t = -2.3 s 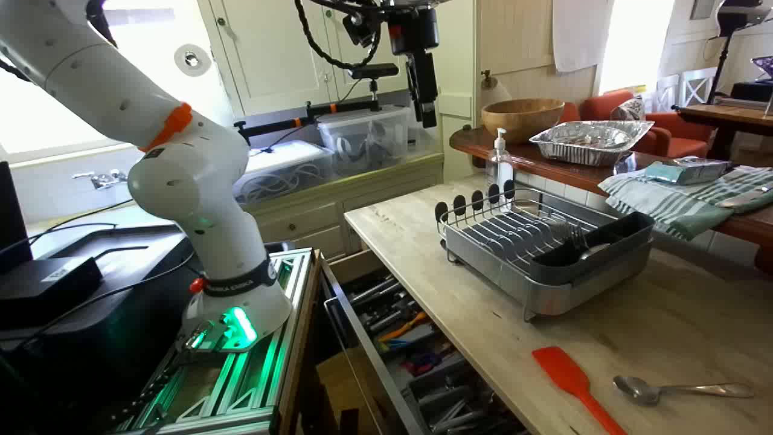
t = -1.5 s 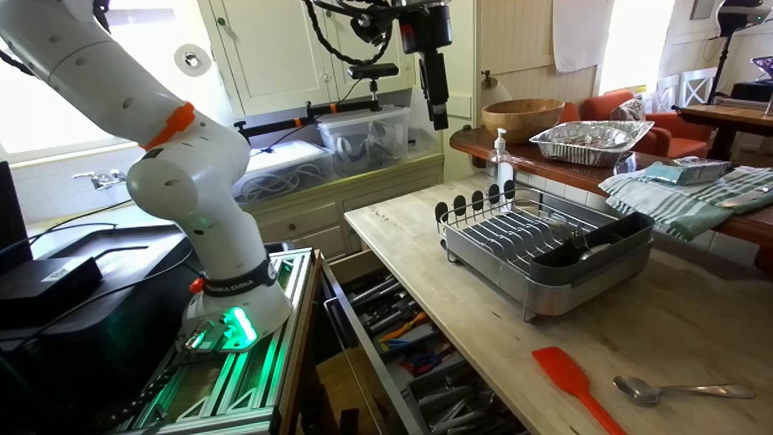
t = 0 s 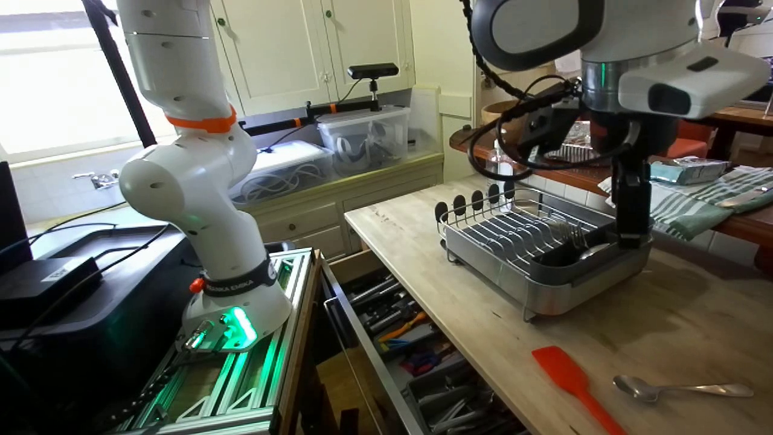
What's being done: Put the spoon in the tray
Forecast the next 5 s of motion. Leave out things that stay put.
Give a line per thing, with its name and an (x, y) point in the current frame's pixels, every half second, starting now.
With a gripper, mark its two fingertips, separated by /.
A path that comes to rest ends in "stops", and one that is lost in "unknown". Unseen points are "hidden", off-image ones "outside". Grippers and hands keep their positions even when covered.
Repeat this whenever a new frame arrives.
gripper: (627, 246)/(623, 204) (649, 275)/(645, 229) (655, 278)/(651, 232) (693, 319)/(680, 267) (726, 385)/(704, 324) (738, 399)/(714, 335) (730, 395)/(705, 333) (706, 405)/(682, 346) (701, 411)/(676, 353) (694, 408)/(679, 376) (689, 394)/(689, 393)

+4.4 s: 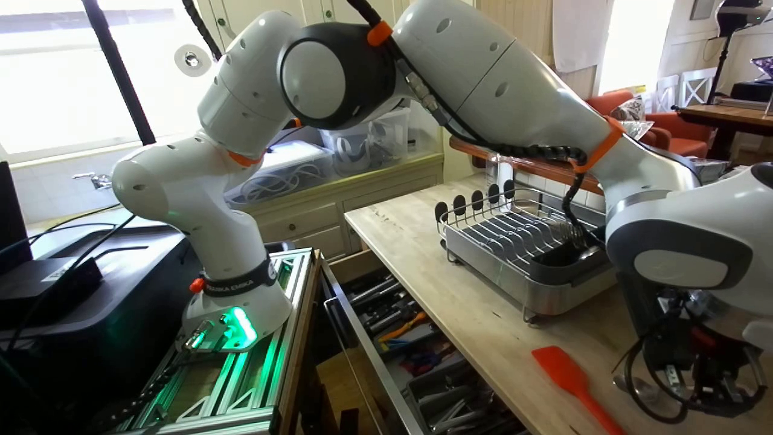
metal spoon: (679, 390) (679, 390) (679, 390) (679, 390) (679, 390) (679, 390) (679, 390) (679, 390) (679, 390) (686, 393) (697, 387)
gripper: (696, 410)/(678, 371) (690, 395)/(688, 392) (687, 394)/(686, 393) (691, 392)/(691, 392) (689, 388)/(689, 387) (702, 385)/(694, 373) (707, 404)/(678, 358) (699, 418)/(664, 360) (679, 406)/(666, 382) (674, 397)/(670, 391) (705, 401)/(701, 394)

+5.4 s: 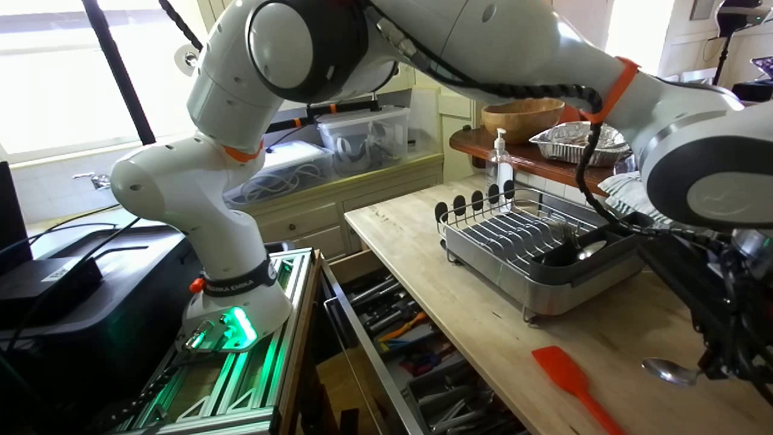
metal spoon: (711, 372) (713, 355) (704, 341) (677, 310) (640, 273) (604, 255) (587, 248) (575, 244) (573, 239) (577, 240) (569, 248)
gripper: (715, 380)/(710, 373) (717, 365)/(709, 359) (718, 350)/(707, 346) (687, 319)/(676, 318) (648, 287)/(639, 288) (611, 263)/(604, 265) (595, 258)/(588, 260) (579, 254)/(573, 256) (575, 246)/(570, 248) (584, 251)/(578, 253) (576, 259)/(571, 261)

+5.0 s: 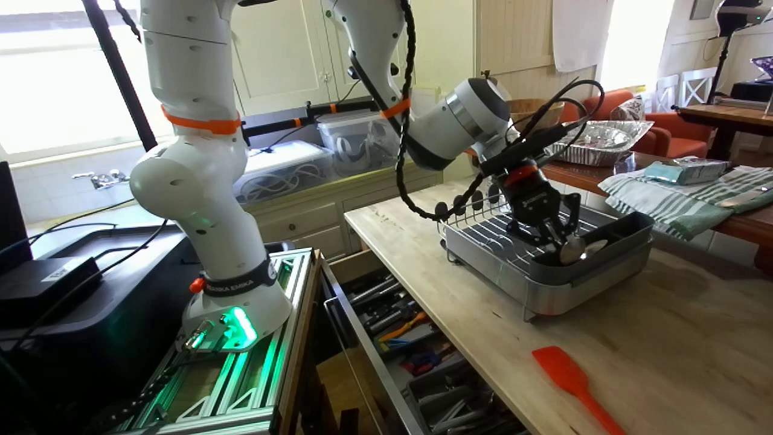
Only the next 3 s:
metal spoon: (569, 248) (560, 253) (551, 255) (544, 255) stops
gripper: (576, 259)/(571, 261) (568, 262)/(562, 265) (579, 249)/(549, 261) (589, 230)/(537, 251) (585, 218)/(533, 234) (568, 209)/(521, 213) (564, 191)/(525, 185)

